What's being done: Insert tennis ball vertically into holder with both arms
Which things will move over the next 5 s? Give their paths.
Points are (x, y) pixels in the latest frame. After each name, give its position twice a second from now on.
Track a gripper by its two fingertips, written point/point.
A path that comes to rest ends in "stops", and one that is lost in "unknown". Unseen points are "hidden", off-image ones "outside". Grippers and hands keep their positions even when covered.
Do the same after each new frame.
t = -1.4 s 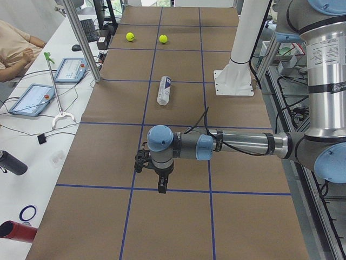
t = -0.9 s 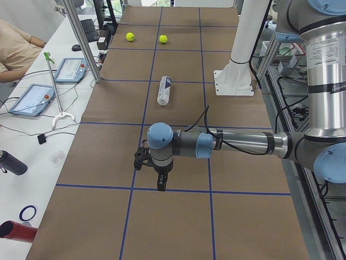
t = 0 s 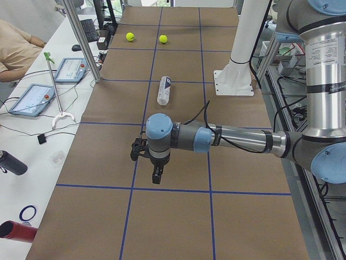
robot's left gripper: (158, 181)/(163, 162) (140, 175)/(149, 158) (128, 169)/(138, 152) (118, 146)/(130, 132) (120, 105)/(135, 98) (128, 81)/(143, 77) (142, 75)/(156, 72) (147, 70)/(161, 69) (151, 73)/(164, 74) (158, 75)/(170, 78) (160, 74)/(172, 76)

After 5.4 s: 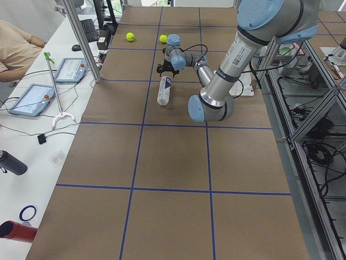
clear tennis ball can: (164, 90) (164, 91) (164, 91) (164, 91) (163, 91) (162, 91) (161, 90) (161, 87) (161, 79) (161, 67) (162, 55)
robot's left gripper: (161, 77)/(173, 77) (161, 79)/(173, 80) (162, 80)/(173, 81) (161, 82)/(173, 83) (161, 81)/(172, 84) (159, 81)/(170, 84) (159, 82)/(169, 84) (159, 76)/(169, 79) (160, 56)/(170, 58) (162, 40)/(172, 40) (157, 39)/(167, 37)

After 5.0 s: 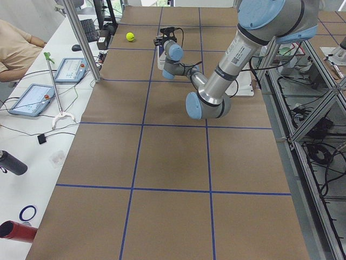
clear tennis ball can: (162, 55) (160, 58) (159, 62) (157, 65) (157, 67) (158, 68) (159, 68) stops
robot's left gripper: (156, 38)/(166, 37) (152, 41)/(162, 39) (150, 51)/(159, 46) (149, 55)/(158, 50) (150, 56)/(159, 52) (151, 58)/(160, 54) (152, 58)/(161, 54) (153, 57)/(162, 53) stops
robot's right gripper: (170, 5)/(168, 0) (169, 5)/(168, 0) (169, 5)/(168, 0) (169, 5)/(168, 0) (169, 5)/(168, 0) (168, 5)/(167, 0) (165, 7)/(166, 3) (164, 16)/(165, 12) (163, 27)/(165, 23) (163, 34)/(164, 29) (163, 37)/(164, 31)

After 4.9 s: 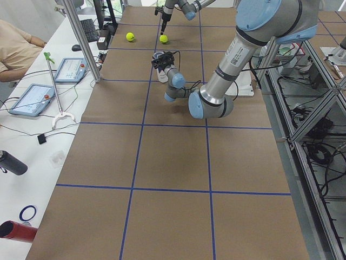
robot's right gripper: (163, 36)/(164, 31) (163, 37)/(164, 32) (163, 37)/(164, 32) (163, 40)/(164, 35) (164, 43)/(165, 38) (164, 43)/(165, 39) (164, 40)/(164, 36) (159, 36)/(161, 33) (159, 37)/(162, 34) (160, 42)/(163, 39) (159, 50)/(163, 46)

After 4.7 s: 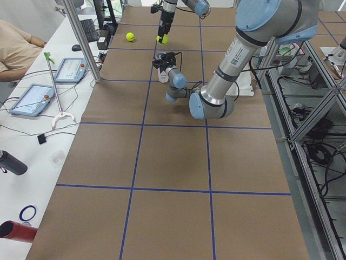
yellow tennis ball: (162, 39) hidden hidden hidden (162, 79) stops
robot's right gripper: (160, 46)/(164, 43) (158, 52)/(162, 48) (159, 55)/(163, 51) (159, 55)/(164, 49) (159, 55)/(164, 49) (156, 50)/(161, 44) (149, 38)/(151, 32) (141, 26)/(142, 20) (134, 24)/(134, 19) (135, 27)/(135, 21) (133, 32)/(133, 27)

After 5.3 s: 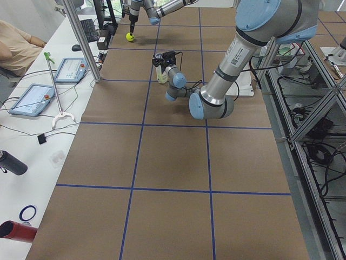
yellow tennis ball: (130, 37) (130, 37) (130, 37) (128, 34) (126, 31) (130, 30) (143, 34) (150, 39) (155, 44) (158, 54) (160, 66)
robot's right gripper: (133, 36)/(133, 31) (132, 40)/(133, 34) (133, 41)/(133, 35) (130, 39)/(130, 34) (127, 34)/(128, 30) (130, 37)/(133, 33) (143, 39)/(147, 36) (150, 44)/(154, 41) (156, 50)/(159, 46) (158, 54)/(161, 50) (159, 55)/(163, 49)

